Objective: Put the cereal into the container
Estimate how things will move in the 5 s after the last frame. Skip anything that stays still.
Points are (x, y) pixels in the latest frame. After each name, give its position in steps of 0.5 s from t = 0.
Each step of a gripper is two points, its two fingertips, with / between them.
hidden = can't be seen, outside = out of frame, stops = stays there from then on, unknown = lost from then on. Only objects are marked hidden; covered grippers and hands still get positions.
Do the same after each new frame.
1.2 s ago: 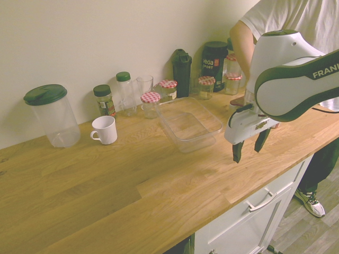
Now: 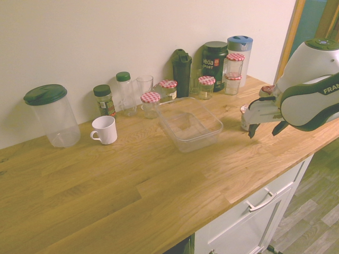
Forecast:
small cereal cup: (250, 118) (250, 117) (251, 115) (250, 114) (249, 112) (248, 105) (243, 91) (223, 101) (203, 112) (189, 121) (189, 124)
robot gripper: (251, 138)/(274, 135) (247, 130)/(269, 127) (243, 121)/(265, 119) (241, 117)/(262, 115) (241, 114)/(260, 112) (242, 107)/(258, 106) (236, 92)/(253, 91) (216, 103)/(232, 101) (196, 114)/(212, 112) (182, 123)/(199, 120) (181, 127)/(201, 124)

